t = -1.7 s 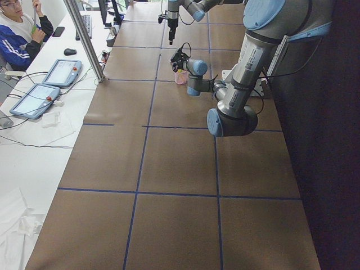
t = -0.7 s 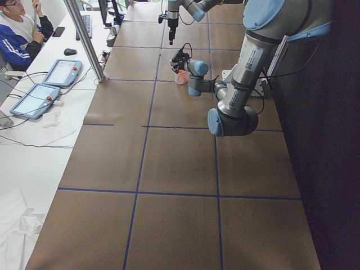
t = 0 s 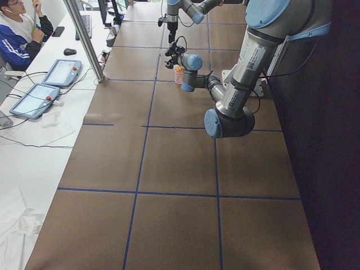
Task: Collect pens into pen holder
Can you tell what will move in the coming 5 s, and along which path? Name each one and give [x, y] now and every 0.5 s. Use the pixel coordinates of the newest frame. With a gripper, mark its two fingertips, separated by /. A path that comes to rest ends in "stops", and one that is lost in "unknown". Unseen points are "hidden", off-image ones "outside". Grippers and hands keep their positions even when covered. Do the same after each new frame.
robot's left gripper: [165, 62]/[173, 50] [155, 65]/[162, 52] [152, 72]/[158, 58] [153, 73]/[159, 59] [153, 73]/[158, 59] [152, 73]/[158, 60] [152, 74]/[158, 60] [152, 74]/[158, 60] [152, 74]/[158, 60] [152, 74]/[158, 61] [153, 83]/[158, 70]
robot's right gripper: [171, 48]/[173, 42] [172, 53]/[174, 47] [175, 60]/[176, 53] [174, 63]/[175, 56] [174, 64]/[174, 59] [174, 64]/[174, 59] [174, 63]/[174, 59] [174, 63]/[174, 60] [173, 62]/[173, 61] [171, 58]/[171, 57] [164, 49]/[163, 49]

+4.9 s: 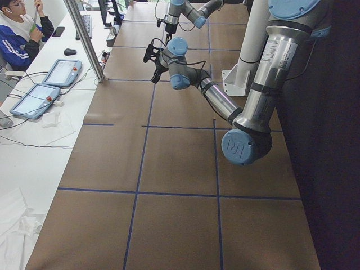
robot's left gripper: [153, 80]/[158, 66] [155, 92]/[160, 79] [153, 101]/[159, 90] [152, 103]/[159, 92] [154, 108]/[160, 96] [154, 110]/[160, 98] [154, 110]/[160, 99] [154, 110]/[160, 99] [154, 110]/[160, 99] [154, 110]/[160, 99] [151, 112]/[157, 99]
robot's right gripper: [166, 52]/[166, 51] [159, 48]/[159, 47] [158, 44]/[158, 43] [168, 51]/[167, 50] [175, 58]/[174, 57] [175, 60]/[174, 59] [174, 61]/[173, 60] [175, 63]/[173, 62] [176, 64]/[175, 63] [178, 64]/[173, 59] [177, 55]/[171, 49]

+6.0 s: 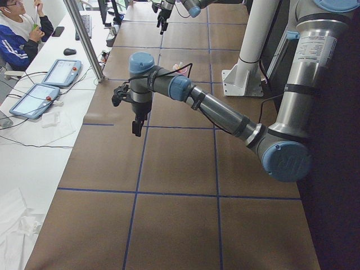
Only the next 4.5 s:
robot's left gripper: [137, 151]/[141, 134] [145, 184]/[146, 164] [158, 202]/[157, 180] [160, 208]/[159, 186] [156, 216]/[157, 194] [154, 209]/[155, 187] [161, 203]/[161, 182] stops
robot's right gripper: [160, 28]/[158, 21] [161, 14]/[162, 9] [165, 8]/[167, 4] [168, 4]/outside [175, 0]/outside outside stops

